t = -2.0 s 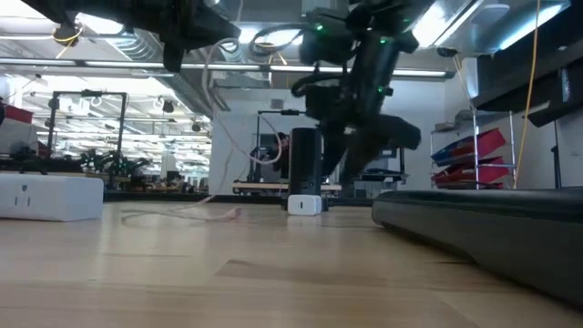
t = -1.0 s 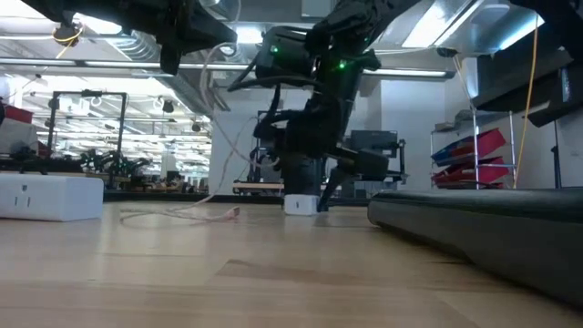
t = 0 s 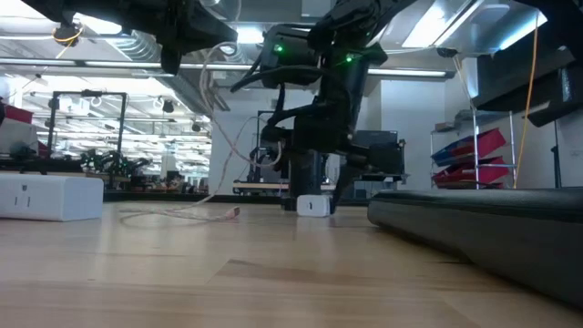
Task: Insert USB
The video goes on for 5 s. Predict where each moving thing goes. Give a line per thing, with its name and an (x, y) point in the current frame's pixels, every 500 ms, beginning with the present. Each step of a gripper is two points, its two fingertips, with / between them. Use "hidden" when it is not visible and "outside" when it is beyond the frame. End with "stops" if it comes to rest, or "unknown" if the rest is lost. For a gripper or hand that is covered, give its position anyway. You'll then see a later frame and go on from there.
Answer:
white USB charger: (313, 206) (322, 207) (330, 207) (326, 187) (253, 75) (191, 9) (194, 24) (217, 28) stops
pink USB cable: (231, 152) (231, 152) (231, 152) (231, 151) (232, 147) (233, 145) (235, 142) (240, 133) stops
robot's left gripper: (236, 39)/(236, 39) (236, 38)/(236, 38) (236, 38)/(236, 38) (236, 36)/(236, 36) (236, 31)/(236, 31) (231, 20)/(231, 20) (226, 9)/(226, 9) outside outside outside outside
robot's right gripper: (330, 213)/(305, 205) (345, 218)/(315, 211) (356, 220)/(328, 215) (344, 203)/(322, 200) (245, 13)/(221, 29) (172, 11)/(167, 26) (186, 32)/(188, 46) (208, 32)/(214, 45) (207, 23)/(214, 38) (206, 15)/(213, 32) (207, 18)/(214, 34)

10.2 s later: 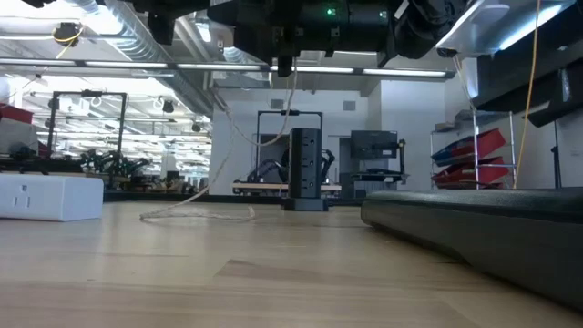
white USB charger: (221, 24) (221, 25) (222, 31) (223, 39) (223, 39) (220, 41) (223, 48) (226, 56) (234, 35) (239, 11) (239, 11)
robot's left gripper: (226, 1)/(226, 1) (227, 5)/(227, 5) (227, 8)/(227, 8) (223, 23)/(223, 23) (223, 23)/(223, 23) (220, 32)/(220, 32) (222, 26)/(222, 24) (217, 37)/(216, 22) (216, 39)/(215, 25) (221, 31)/(213, 15) (226, 22)/(218, 3)
robot's right gripper: (210, 9)/(216, 27) (210, 10)/(216, 28) (210, 18)/(216, 35) (211, 30)/(218, 45) (212, 32)/(218, 47) (209, 31)/(215, 46) (208, 31)/(215, 45) (213, 47)/(219, 61) (218, 34)/(221, 52) outside/(226, 11) outside/(223, 14)

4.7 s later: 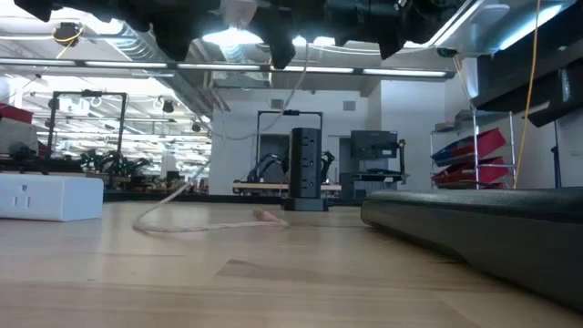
white USB charger: (239, 5) (239, 15) (261, 1) (351, 34) (360, 50) (364, 53) (364, 50) stops
pink USB cable: (235, 138) (235, 140) (255, 126) (350, 140) (365, 148) stops
robot's left gripper: (225, 21)/(216, 2) (228, 29)/(221, 11) (230, 35)/(225, 18) (241, 58)/(241, 45) (267, 134)/(275, 131) (280, 156)/(291, 153) (286, 170)/(296, 167) (301, 180)/(313, 176) (306, 165)/(316, 160) (305, 168)/(316, 163) (307, 169)/(315, 166)
robot's right gripper: outside/(224, 9) outside/(223, 18) outside/(253, 2) (340, 35)/(342, 47) (353, 56)/(356, 69) (353, 53)/(355, 66) (353, 47)/(354, 60) stops

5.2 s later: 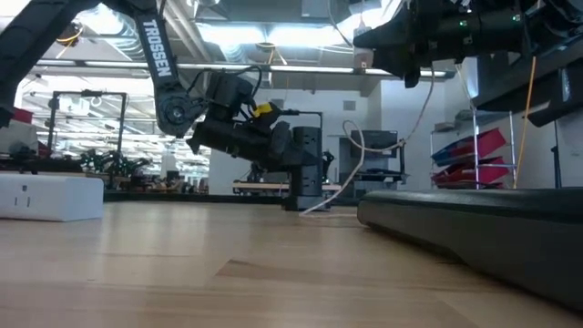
white USB charger: (363, 46) (363, 42) (363, 46) (363, 49) (350, 79) (337, 93) (341, 104) (349, 135) (342, 117) (336, 103) (332, 86)
pink USB cable: (369, 149) (368, 147) (369, 149) (370, 150) (371, 156) (364, 155) (361, 158) (356, 171) (356, 161) (353, 154) (351, 148)
black tower power strip: (306, 169) (274, 158) (275, 155) (299, 160) (308, 161) (309, 160) (305, 161) (291, 163) stops
robot's left gripper: (307, 168)/(315, 163) (274, 159)/(279, 156) (283, 153)/(285, 150) (307, 160)/(310, 160) (315, 159)/(318, 157) (316, 159)/(319, 156) (315, 155)/(319, 154) (321, 146)/(324, 142) (304, 143)/(306, 139) (282, 132)/(284, 126) (271, 132)/(269, 120)
robot's right gripper: (353, 43)/(353, 56) (353, 37)/(353, 51) (353, 42)/(353, 56) (353, 47)/(353, 61) (341, 85)/(344, 95) (326, 100)/(331, 108) (330, 114)/(336, 120) (337, 133)/(341, 138) (329, 115)/(334, 122) (325, 104)/(330, 112) (318, 83)/(322, 93)

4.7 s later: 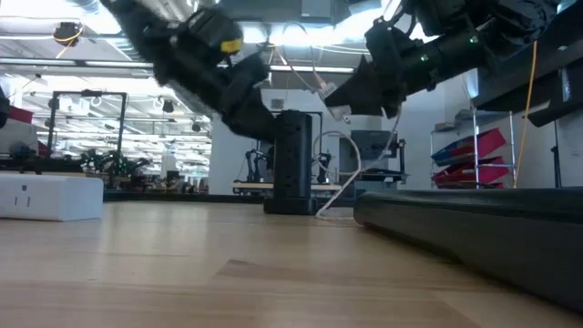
white USB charger: (335, 101) (330, 77) (329, 74) (329, 73) (329, 73) (329, 73) (335, 58) (340, 48) (344, 47) (336, 55) (320, 67)
pink USB cable: (353, 153) (351, 145) (351, 144) (351, 144) (351, 144) (351, 144) (352, 141) (353, 139) (354, 140) (351, 143) (344, 148)
black tower power strip: (292, 164) (292, 164) (295, 164) (297, 164) (298, 164) (300, 164) (306, 153) (311, 141) (314, 137) (313, 145) (311, 143)
robot's left gripper: (279, 143)/(282, 135) (272, 152)/(271, 142) (294, 184)/(293, 175) (304, 191)/(305, 183) (303, 193)/(305, 188) (303, 193)/(305, 189) (311, 182)/(310, 197) (310, 166)/(311, 197) (307, 169)/(304, 203) (303, 164)/(298, 199) (302, 160)/(298, 195)
robot's right gripper: (324, 103)/(329, 110) (317, 75)/(320, 86) (316, 73)/(319, 84) (316, 73)/(320, 84) (316, 73)/(319, 84) (316, 71)/(319, 82) (322, 33)/(321, 50) (326, 36)/(323, 56) (332, 45)/(328, 65) (329, 33)/(320, 53) (305, 52)/(299, 69)

